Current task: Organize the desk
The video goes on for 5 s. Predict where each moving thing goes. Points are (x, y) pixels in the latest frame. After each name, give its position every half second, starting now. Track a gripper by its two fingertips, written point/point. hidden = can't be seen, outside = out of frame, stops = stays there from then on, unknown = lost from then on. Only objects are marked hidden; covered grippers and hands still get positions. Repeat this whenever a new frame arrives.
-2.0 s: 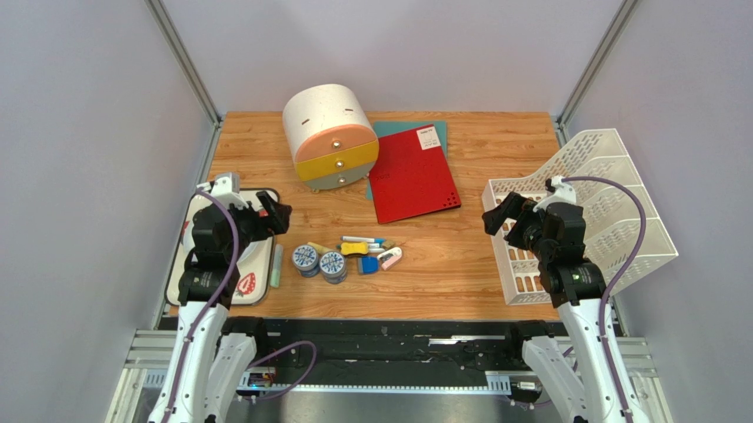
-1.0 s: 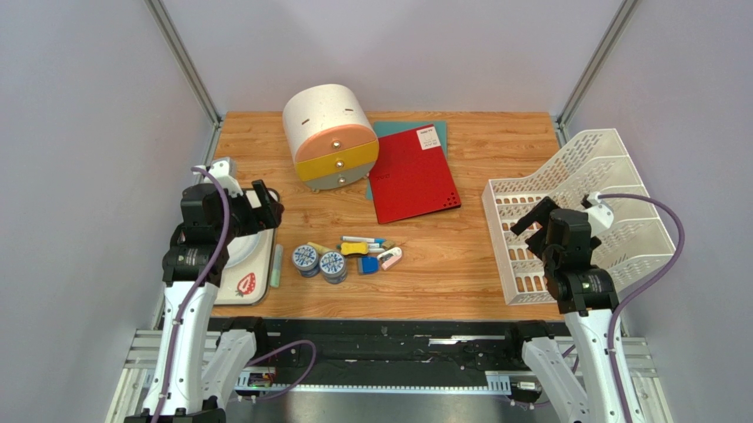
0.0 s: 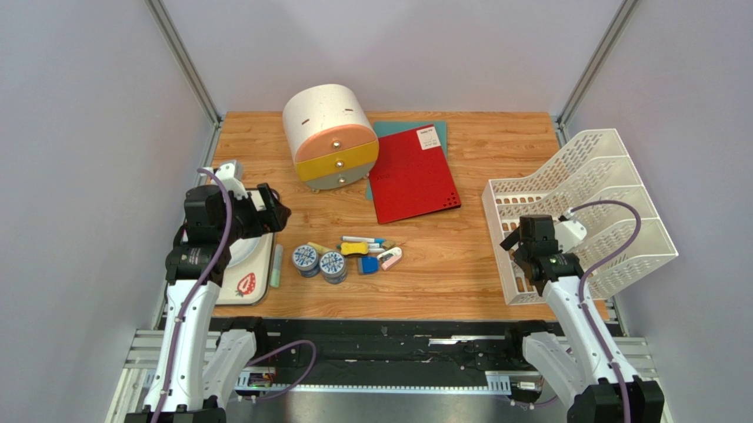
white file rack: (573, 221) (558, 208) (543, 177) (543, 157) (545, 146) stops
robot's right gripper: (514, 245)/(541, 271) (504, 234)/(534, 253) (500, 211)/(533, 222) (513, 192)/(546, 198) (517, 178)/(551, 184) (493, 172)/(526, 181) (460, 198)/(483, 210) (446, 196)/(467, 208) (441, 187)/(459, 196) (444, 195)/(448, 197) (451, 203)/(455, 205)

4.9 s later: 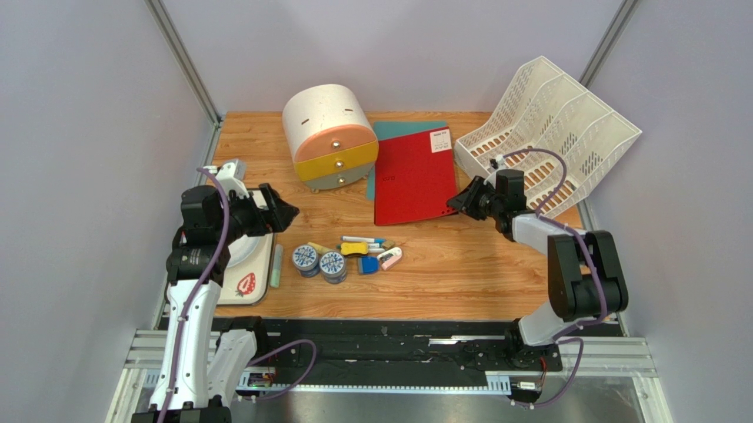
red folder: (415, 176) (425, 185) (431, 187) (429, 183) (433, 187) (437, 187) (438, 187) (435, 185) (436, 178) stops
robot's left gripper: (269, 212)/(297, 209) (296, 214)/(318, 215) (316, 206)/(336, 208) (332, 208)/(352, 208) (342, 211)/(362, 212) (357, 219)/(378, 219) (370, 227)/(390, 223) (381, 224)/(398, 220) (380, 225)/(397, 221) (385, 218)/(398, 216) (394, 212)/(403, 211)
robot's right gripper: (449, 202)/(453, 204) (461, 214)/(465, 217) (463, 211)/(467, 214) (463, 193)/(467, 196) (468, 213)/(472, 216) (472, 197)/(476, 201) (471, 197)/(475, 201) (468, 200)/(472, 204) (473, 196)/(476, 200) (478, 197)/(480, 201) (476, 203)/(478, 206)

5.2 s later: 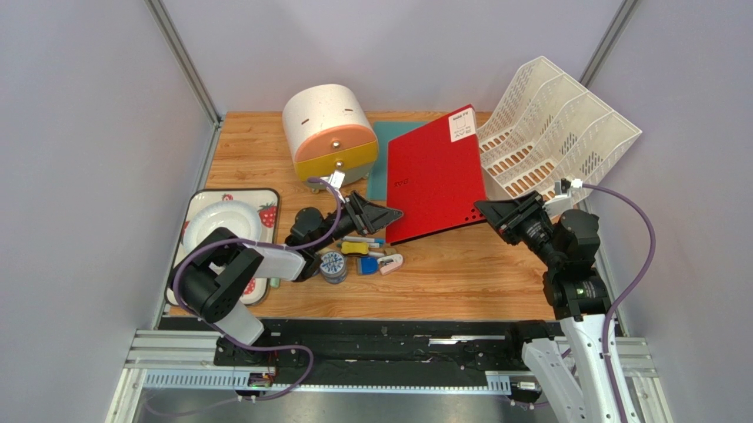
red folder: (434, 176) (435, 174) (434, 172) (428, 170) (420, 169) (416, 160) (421, 176) (420, 200) (424, 213) (426, 226) (427, 225)
robot's left gripper: (395, 213)/(403, 212) (380, 211)/(392, 210) (380, 216)/(393, 214) (389, 211)/(399, 212) (388, 204)/(397, 207) (387, 202)/(387, 202) (387, 217)/(387, 217) (384, 236)/(384, 236) (377, 244)/(377, 244) (381, 255)/(381, 255) (379, 250)/(379, 250)
robot's right gripper: (476, 203)/(478, 206) (479, 203)/(481, 206) (479, 204)/(480, 207) (475, 202)/(477, 206) (470, 201)/(472, 204) (464, 208)/(468, 209) (462, 213)/(477, 218) (467, 203)/(488, 207) (483, 193)/(505, 199) (477, 193)/(493, 190) (480, 196)/(488, 190)

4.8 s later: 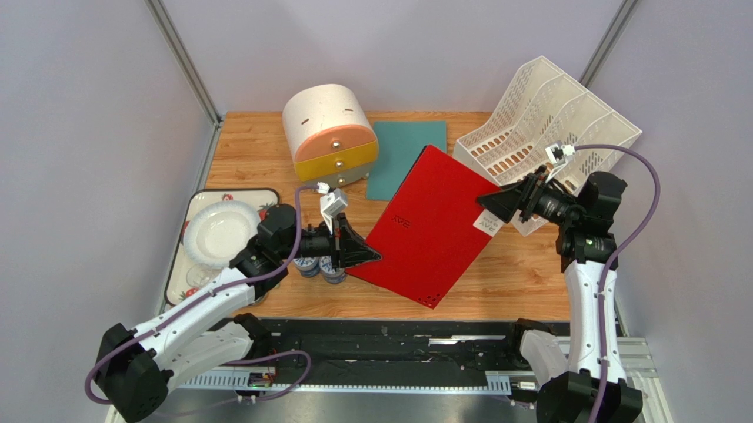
red folder: (428, 227) (425, 223) (422, 226) (452, 204) (492, 192) (543, 179) (561, 177) (568, 167) (565, 149) (563, 145) (558, 146)
robot's left gripper: (382, 255)/(382, 255) (375, 247)/(375, 247) (363, 227)/(375, 241) (342, 215)/(363, 232) (338, 215)/(360, 231) (340, 216)/(362, 231) (342, 216)/(365, 230) stops
robot's right gripper: (477, 197)/(489, 190) (479, 198)/(482, 196) (477, 198)/(480, 196) (499, 186)/(503, 185) (536, 177)/(542, 178) (588, 167)/(595, 171) (604, 160)/(611, 166) (605, 146)/(612, 151) (591, 122)/(598, 126) (596, 109)/(602, 114) (591, 110)/(598, 115)

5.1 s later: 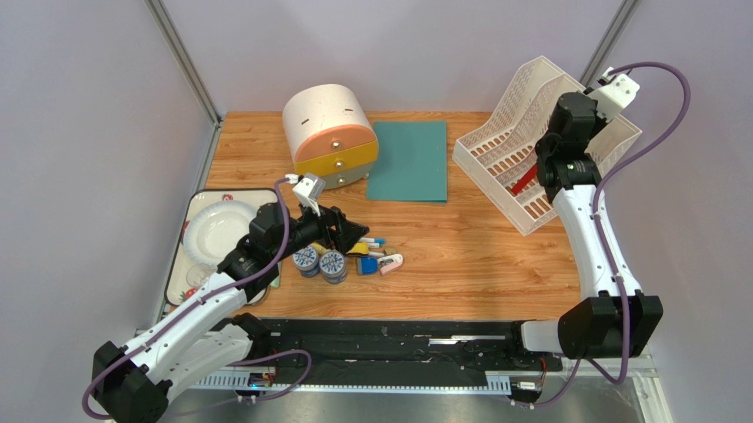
teal folder: (408, 161) (408, 161) (408, 161) (408, 161) (408, 161) (408, 161) (408, 161) (408, 161) (409, 162) (413, 170) (414, 189)
robot's left gripper: (346, 215)/(368, 228) (345, 215)/(368, 227) (340, 217)/(364, 228) (333, 218)/(358, 228) (330, 194)/(358, 202) (330, 206)/(359, 211) (336, 207)/(364, 211) (336, 210)/(363, 214) (336, 212)/(363, 216) (336, 215)/(363, 219) (339, 219)/(365, 224)
robot's right gripper: (588, 112)/(594, 117) (574, 119)/(581, 125) (559, 108)/(589, 128) (548, 131)/(581, 152) (480, 197)/(500, 211) (455, 207)/(474, 217) (441, 175)/(456, 180) (442, 182)/(455, 185) (444, 189)/(447, 190) (447, 198)/(449, 199) (454, 220)/(456, 221)

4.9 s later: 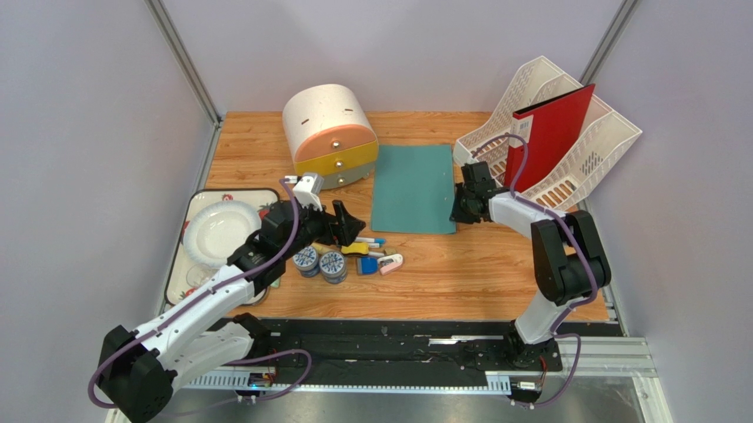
robot's left gripper: (338, 218)/(365, 223) (355, 212)/(382, 216) (365, 218)/(391, 220) (368, 211)/(394, 212) (370, 213)/(395, 213) (370, 212)/(395, 211) (371, 211)/(395, 210) (365, 213)/(390, 211) stops

